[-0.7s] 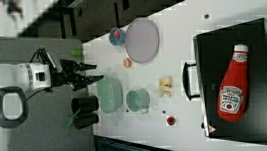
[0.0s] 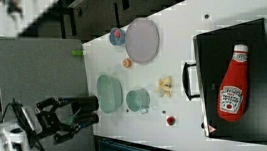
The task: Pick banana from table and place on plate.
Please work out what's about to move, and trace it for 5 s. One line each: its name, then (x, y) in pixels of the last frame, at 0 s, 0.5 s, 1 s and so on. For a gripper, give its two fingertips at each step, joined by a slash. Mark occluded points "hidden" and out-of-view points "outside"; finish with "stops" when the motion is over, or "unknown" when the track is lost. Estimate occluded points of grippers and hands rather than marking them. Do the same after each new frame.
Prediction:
peeled toy banana: (164, 86) (164, 86) (164, 86) (163, 86) (161, 86) (156, 84) (134, 78) (113, 71) (112, 56) (121, 43) (130, 41)
black robot gripper: (92, 120)/(80, 99) (120, 111)/(109, 93) (147, 103)/(137, 87) (162, 97)/(154, 84) (162, 94)/(156, 86) (158, 90)/(153, 86) (138, 83)/(131, 79) (118, 77)/(110, 72) (116, 63)/(109, 59) (125, 51)/(118, 46) (133, 49)/(126, 43)

